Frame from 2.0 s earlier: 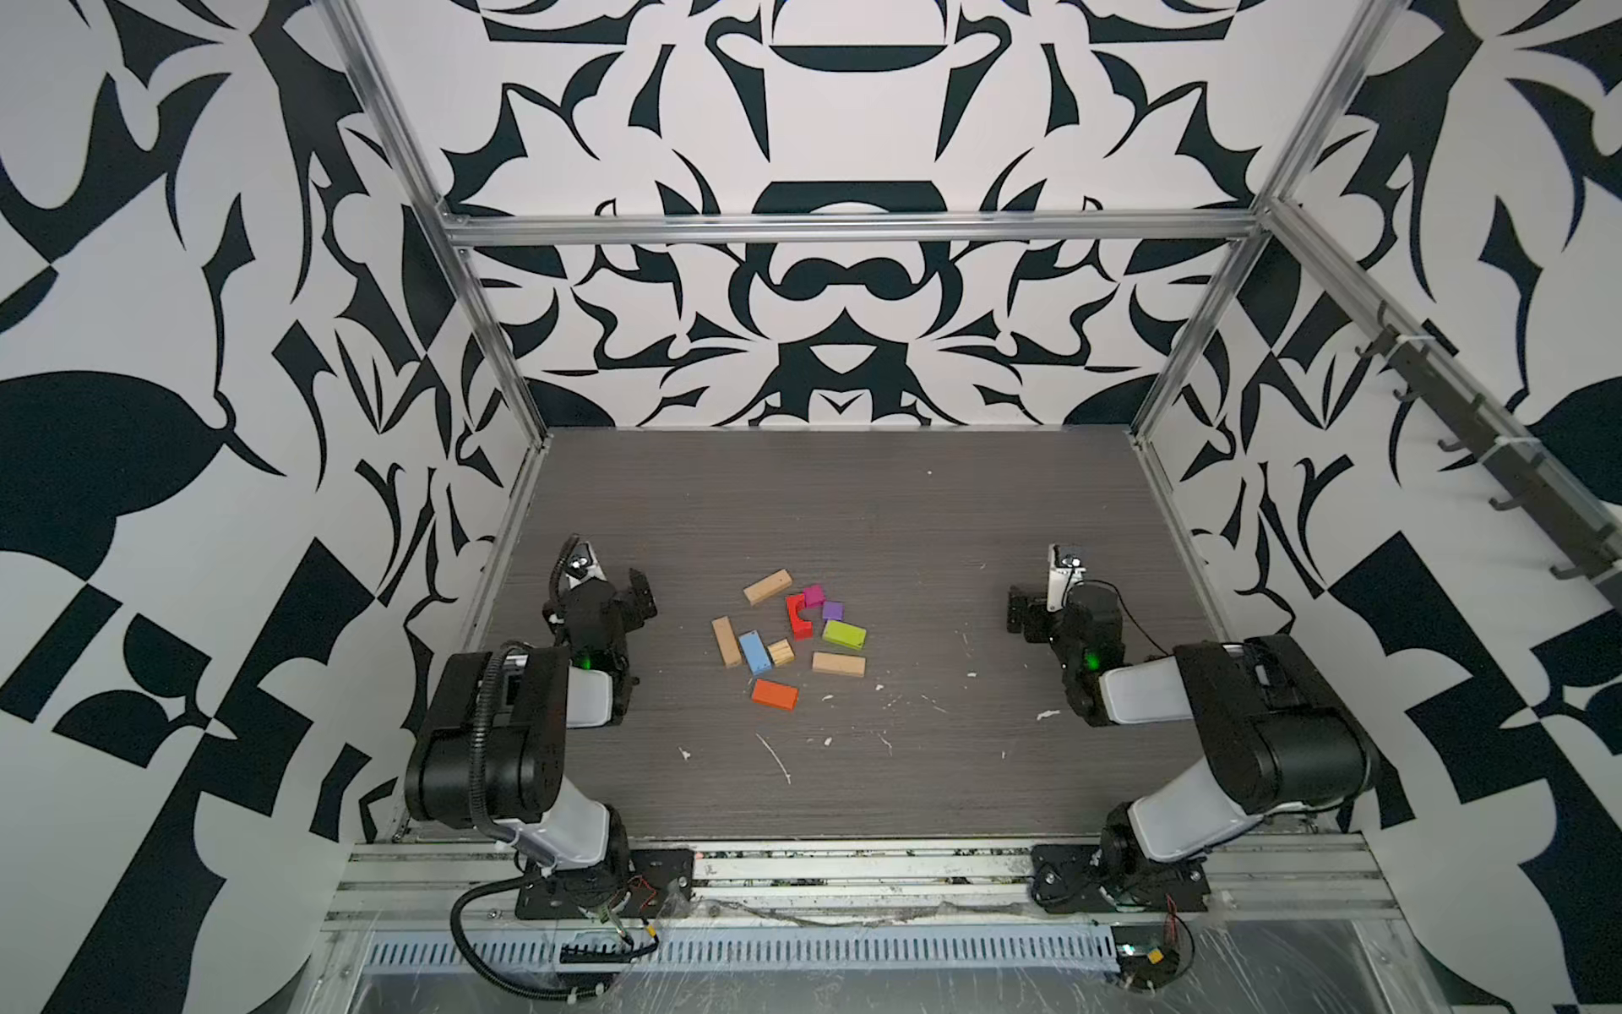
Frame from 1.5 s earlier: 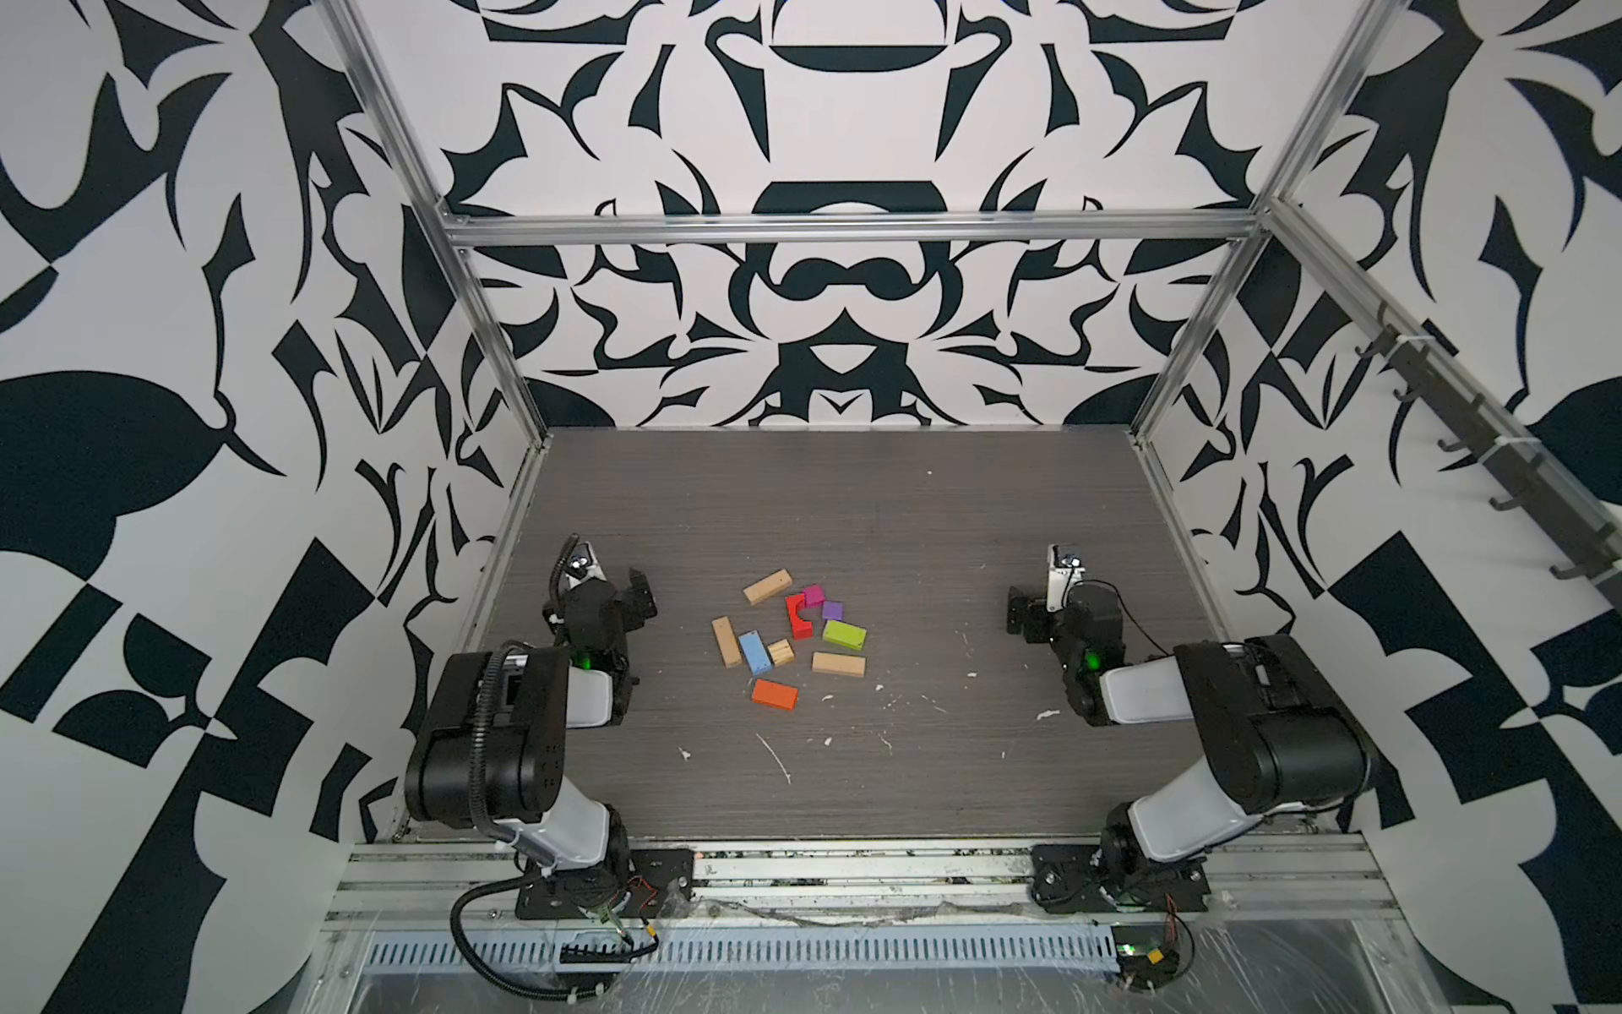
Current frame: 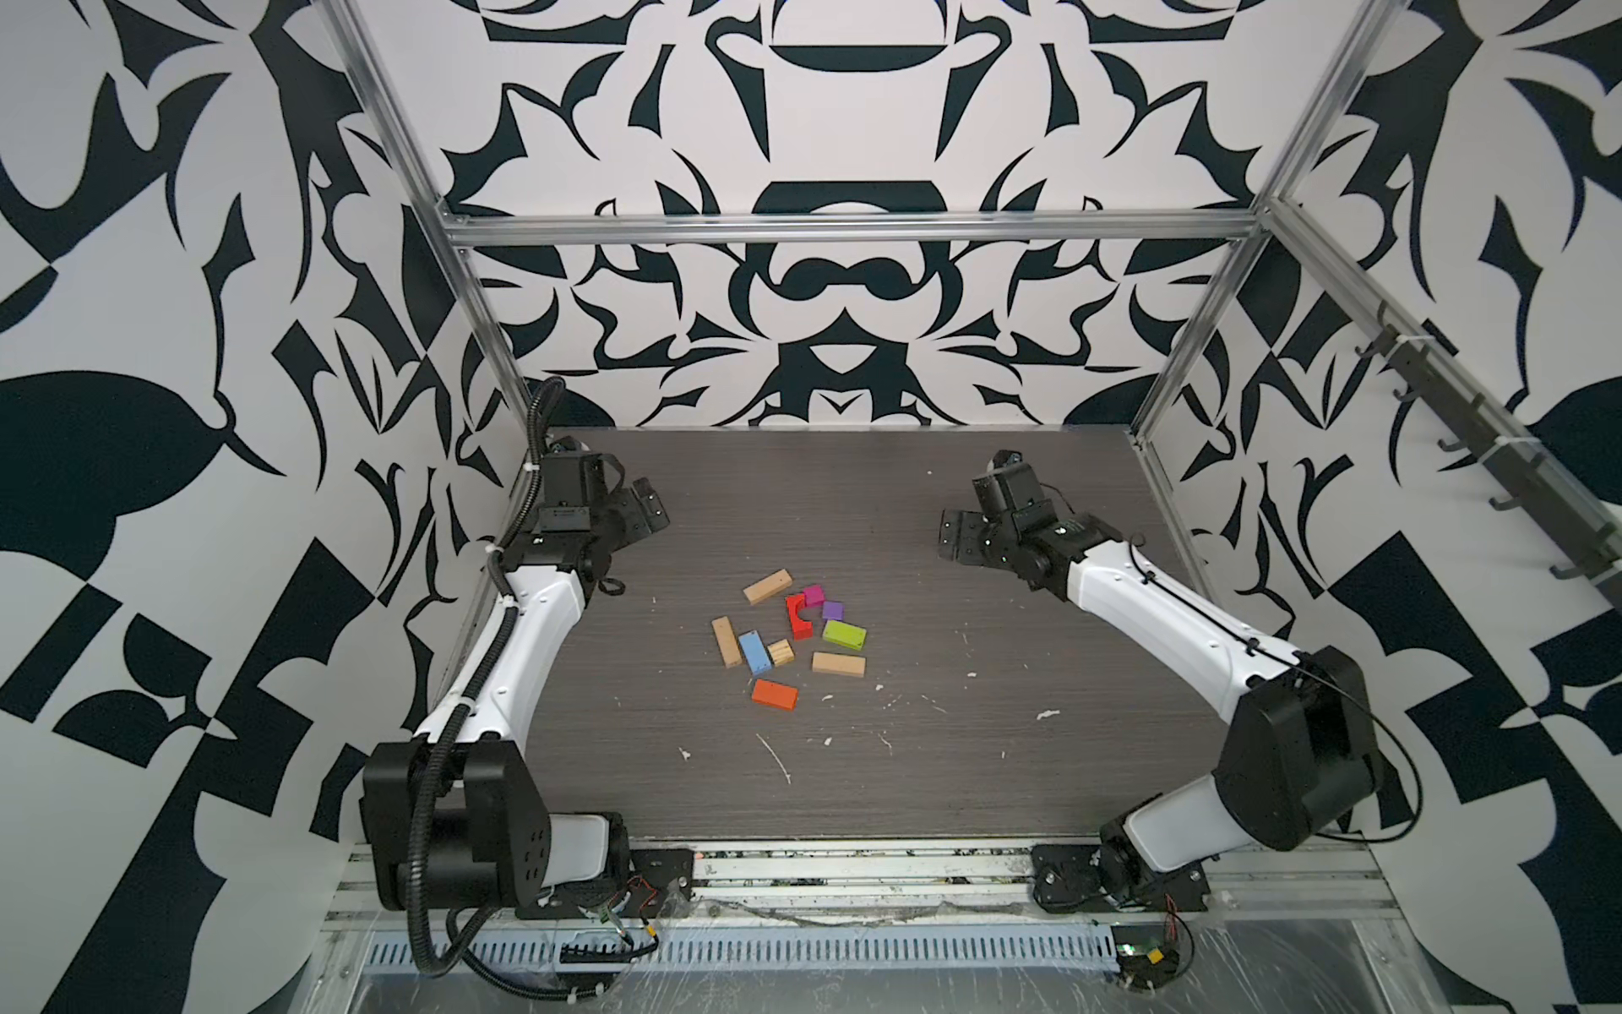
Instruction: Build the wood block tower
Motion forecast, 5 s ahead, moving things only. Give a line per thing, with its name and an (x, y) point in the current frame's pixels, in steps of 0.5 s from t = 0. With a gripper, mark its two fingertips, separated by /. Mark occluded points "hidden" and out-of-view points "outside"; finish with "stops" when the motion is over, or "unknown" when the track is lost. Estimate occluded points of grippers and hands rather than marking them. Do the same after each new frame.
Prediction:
robot's left gripper: (591, 526)/(653, 498) (654, 551)/(709, 526) (675, 557)/(725, 528) stops
robot's right gripper: (948, 531)/(1012, 539) (900, 592)/(963, 603) (855, 619)/(919, 626) (813, 641)/(876, 643) (811, 656)/(873, 659) (811, 661)/(869, 664) (814, 666)/(862, 668) (822, 669)/(868, 669) (857, 659)/(902, 659) (883, 641)/(928, 639) (889, 634)/(933, 632)

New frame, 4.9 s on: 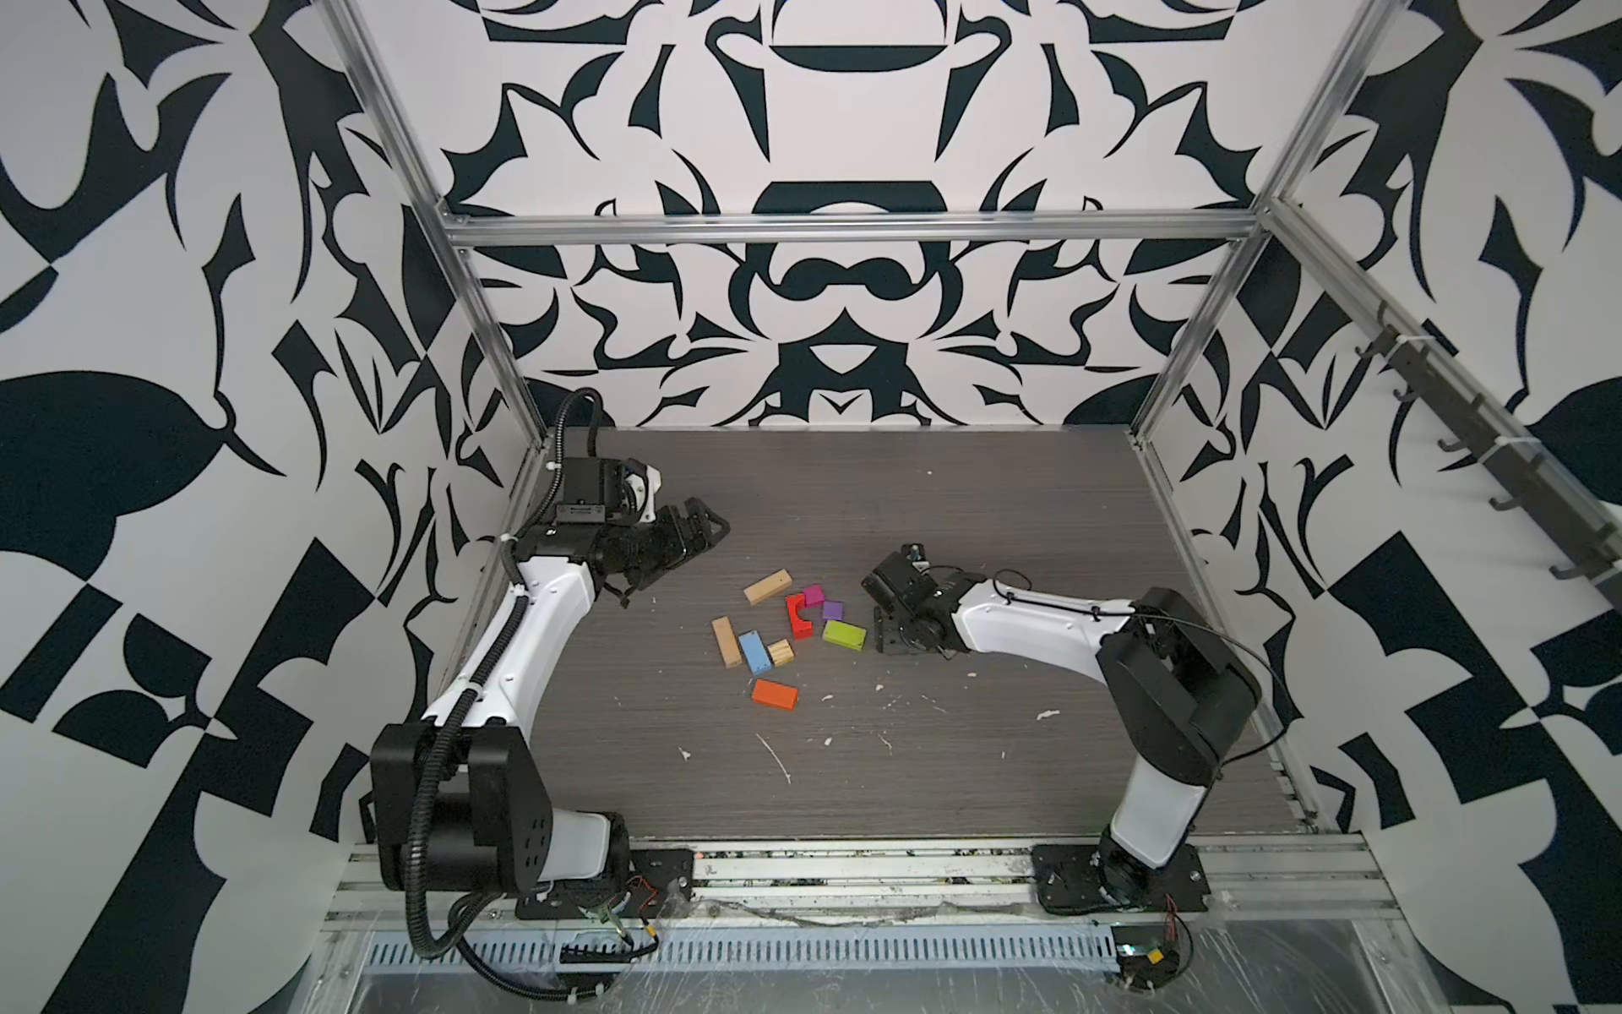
robot's right gripper: (888, 633)/(933, 631) (889, 635)/(934, 633) (887, 636)/(936, 635) (881, 635)/(941, 633) (872, 631)/(932, 623) (858, 616)/(915, 601) (785, 602)/(836, 575) (761, 594)/(808, 568) (733, 594)/(781, 565) stops

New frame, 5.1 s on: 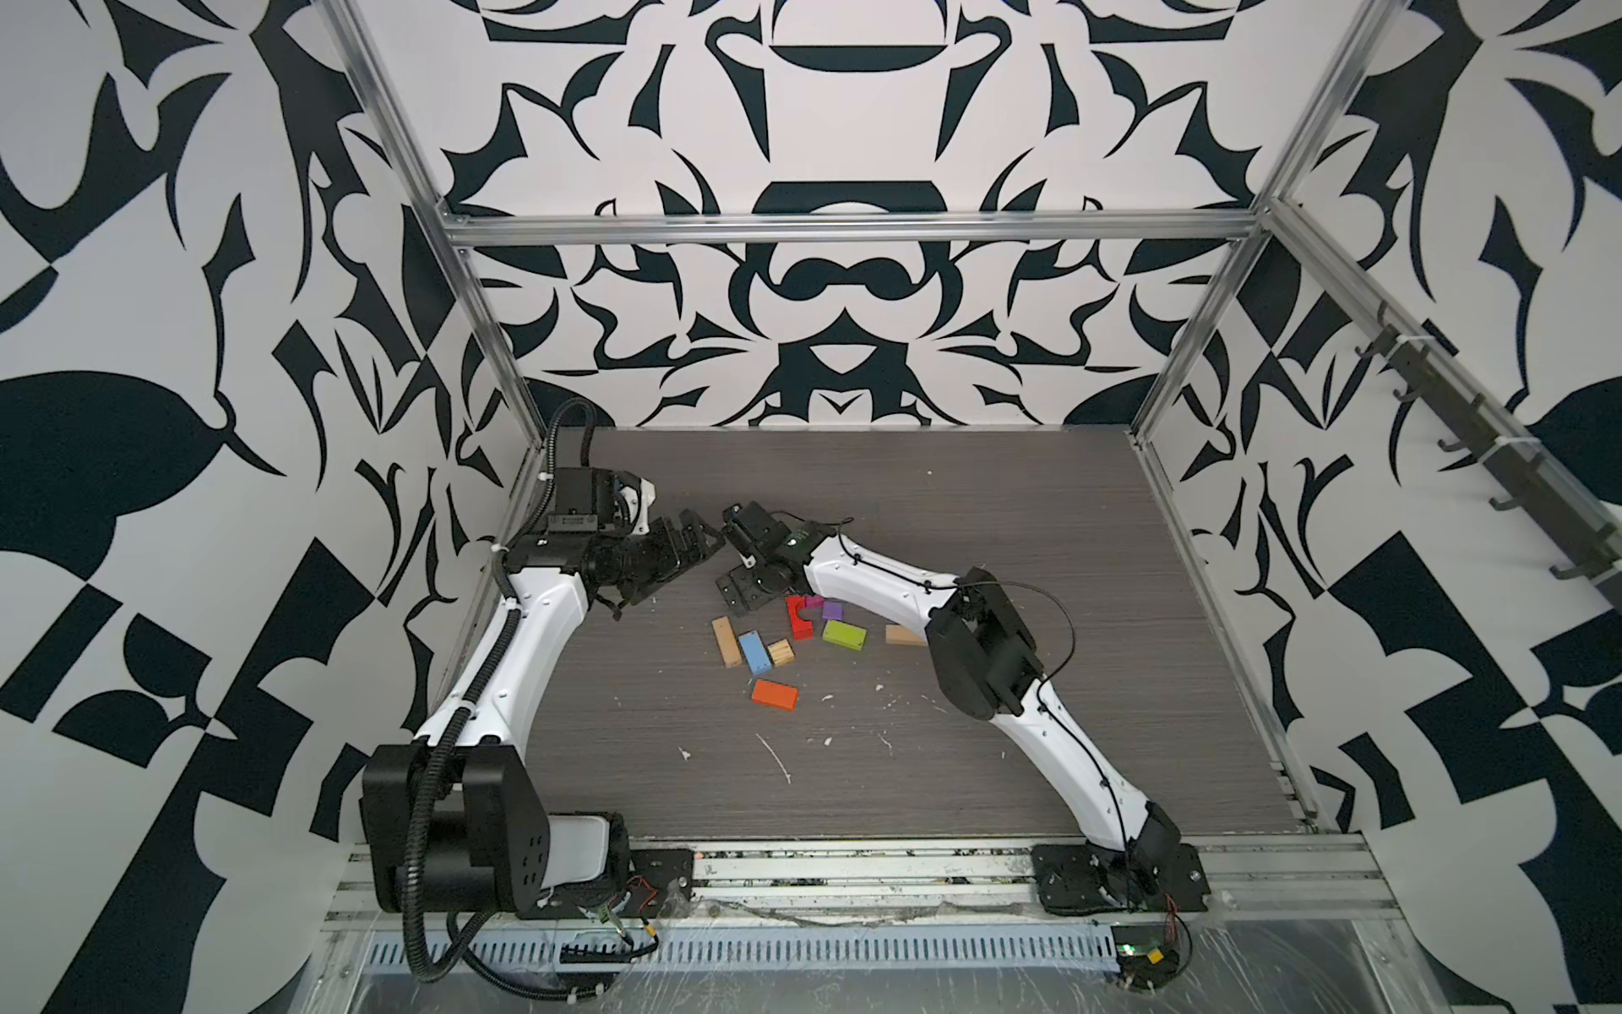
robot's right gripper: (732, 595)/(781, 566) (741, 595)/(793, 573) (751, 597)/(794, 581) (756, 595)/(795, 580) (771, 568)/(811, 554) (805, 580)/(847, 569) (848, 606)/(893, 598) (886, 635)/(933, 631) (898, 655)/(945, 655) (893, 664)/(939, 665) (894, 667)/(939, 668)

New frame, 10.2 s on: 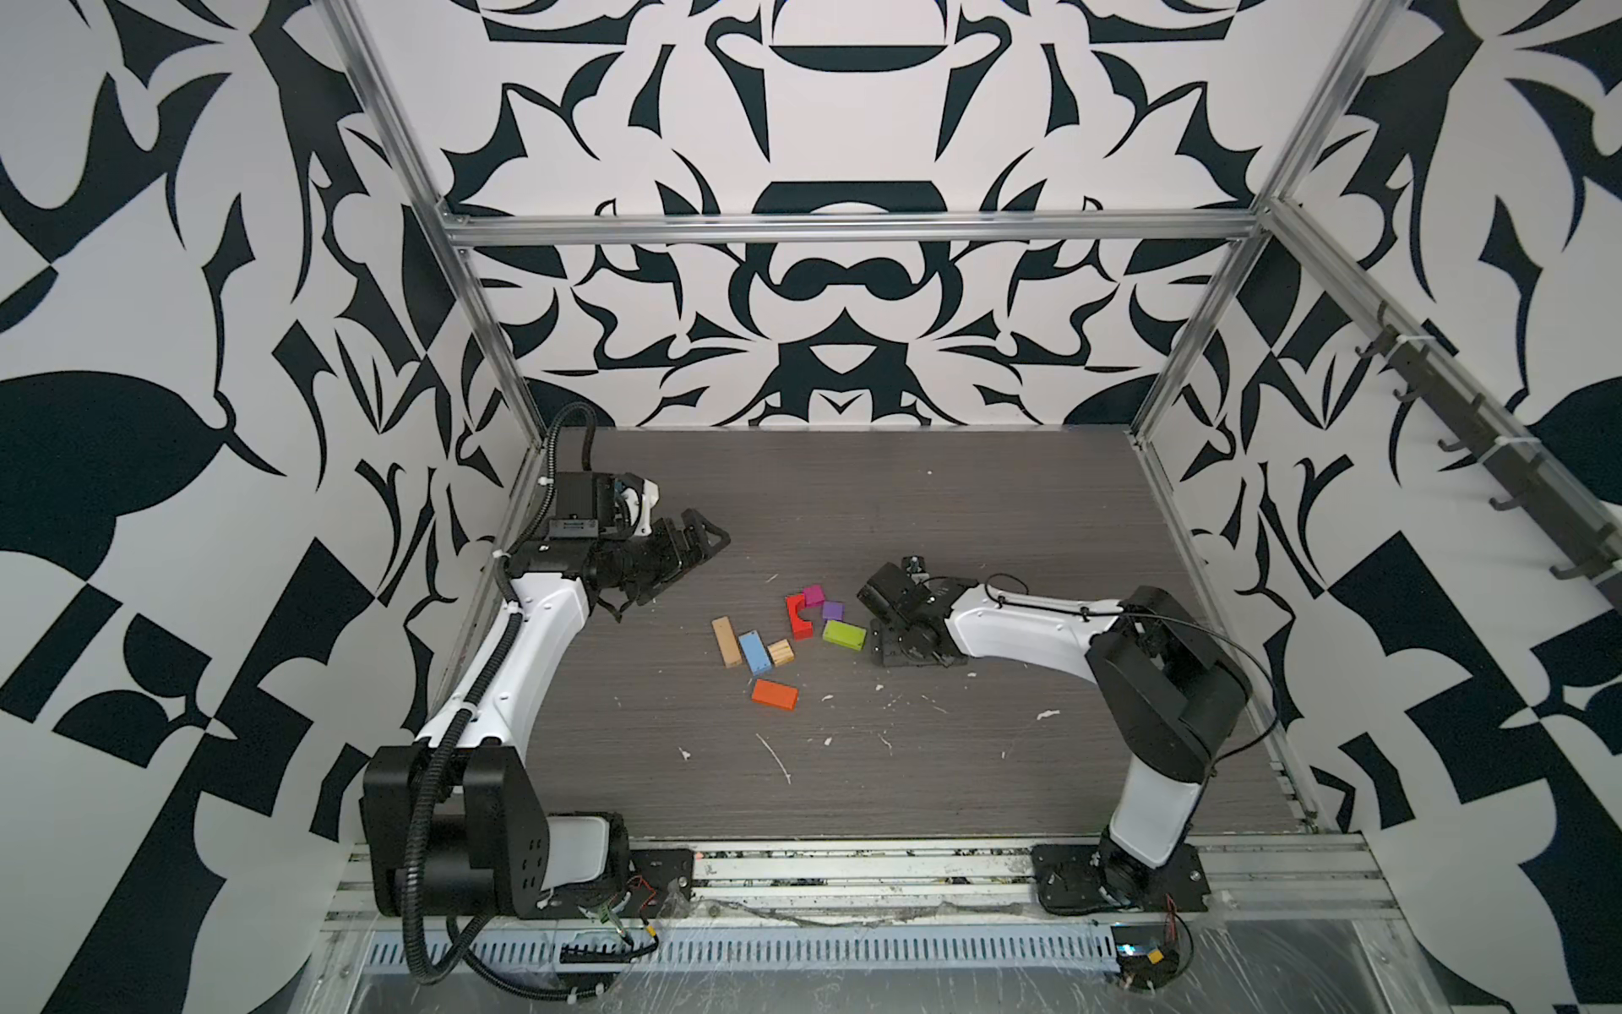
robot's left gripper: (682, 571)/(727, 539) (682, 571)/(727, 539) (682, 571)/(727, 539) (682, 571)/(727, 539) (682, 571)/(727, 539) (682, 572)/(726, 541) (686, 600)/(728, 572) (697, 626)/(734, 602) (700, 642)/(729, 627) stops
robot's right gripper: (889, 647)/(943, 645) (890, 647)/(943, 645) (890, 646)/(944, 644) (889, 646)/(947, 643) (868, 644)/(930, 630) (863, 640)/(922, 623) (850, 627)/(908, 609) (843, 630)/(901, 611) (848, 640)/(905, 620) stops

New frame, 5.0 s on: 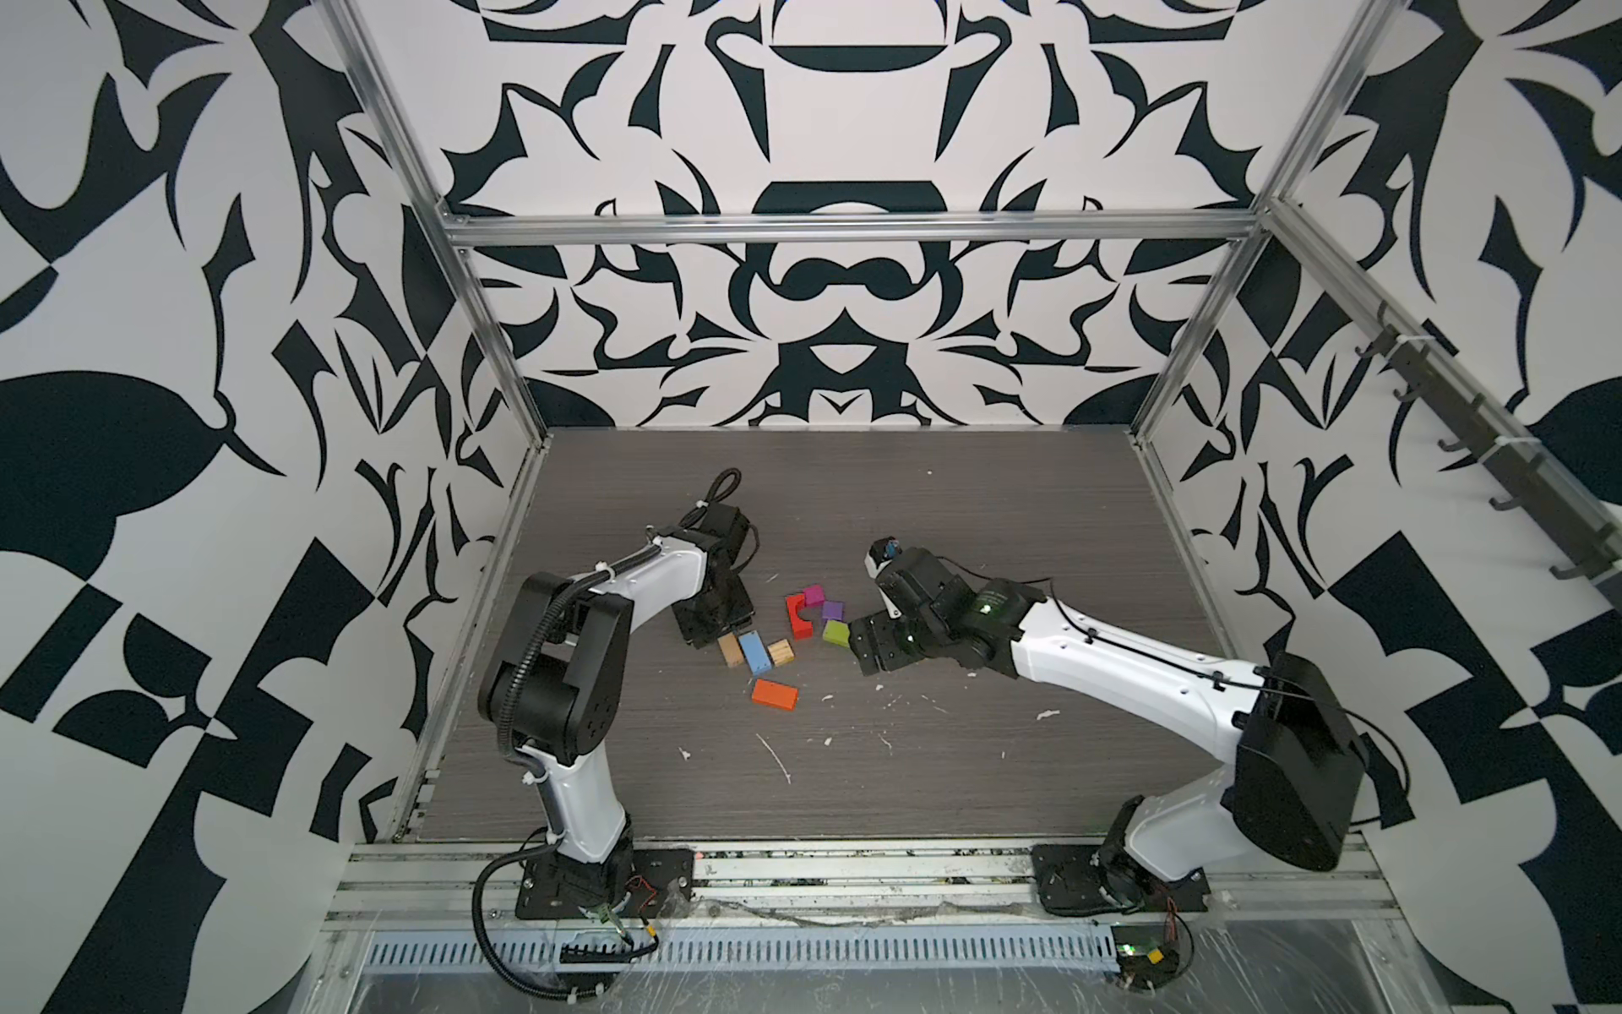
long natural wood block: (725, 641) (725, 641) (740, 616) (803, 616) hidden (902, 692) (907, 698) stops
robot's left gripper: (713, 639)/(738, 627) (716, 639)/(732, 632) (731, 608)/(749, 606) (800, 597)/(817, 602) (858, 631)/(872, 643) (904, 665)/(915, 681) (918, 686)/(928, 703) (917, 694)/(927, 710) (912, 672)/(943, 718) (890, 604)/(942, 653) (818, 567)/(882, 587)
robot's right gripper: (851, 645)/(907, 625) (859, 647)/(916, 628) (880, 634)/(938, 620) (931, 621)/(989, 622) (972, 617)/(1023, 636) (1024, 612)/(1071, 646) (1039, 613)/(1085, 652) (1041, 613)/(1087, 652) (1041, 615)/(1089, 654) (1033, 623)/(1082, 657) (971, 652)/(1027, 666)

